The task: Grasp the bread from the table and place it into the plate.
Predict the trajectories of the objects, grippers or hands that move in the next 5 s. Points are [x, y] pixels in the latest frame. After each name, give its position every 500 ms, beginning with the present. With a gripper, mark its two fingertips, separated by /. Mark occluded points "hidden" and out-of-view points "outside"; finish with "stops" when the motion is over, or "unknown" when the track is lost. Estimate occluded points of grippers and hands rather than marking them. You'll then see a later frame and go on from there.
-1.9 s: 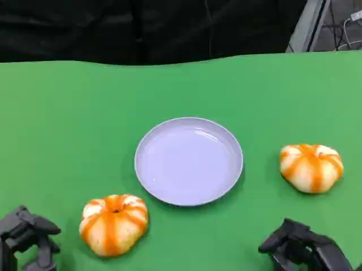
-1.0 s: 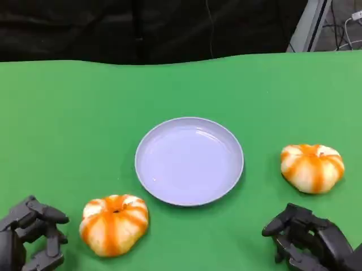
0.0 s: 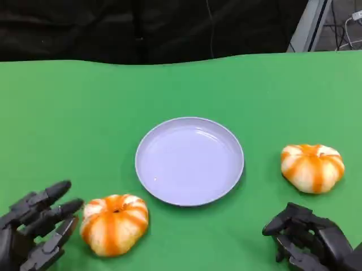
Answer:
orange-striped bread bun: [114, 225] [114, 225] [114, 224] [114, 223] [115, 222] [114, 222] [112, 220] [106, 217] [104, 201] [103, 182] [133, 170]
left gripper: [76, 218]/[70, 183] [83, 229]/[76, 180] [107, 253]/[111, 191] [131, 258]/[134, 199] [129, 252]/[137, 199] [124, 248]/[137, 201] [123, 243]/[135, 203] [119, 239]/[125, 206] [117, 223]/[124, 190] [117, 204]/[124, 169] [145, 194]/[153, 159]

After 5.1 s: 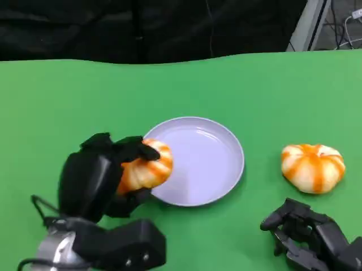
orange-striped bread bun: [139, 167] [168, 155] [179, 160] [181, 169] [183, 176] stops
left gripper: [150, 193]/[158, 157] [178, 177]/[187, 148] [182, 180]/[199, 151] [192, 177]/[201, 136] [197, 169]/[200, 120] [179, 144]/[179, 102] [144, 135]/[144, 108] [102, 188]/[114, 152] [84, 200]/[98, 167] [66, 212]/[82, 182] [52, 223]/[70, 197]

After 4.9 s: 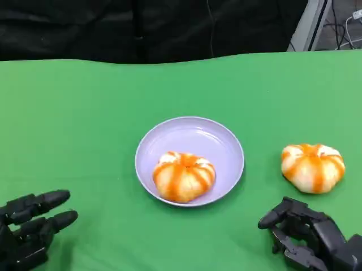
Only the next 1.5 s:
left gripper: [52, 222]/[70, 194] [53, 226]/[70, 207] [54, 231]/[71, 219] [55, 234]/[71, 229]

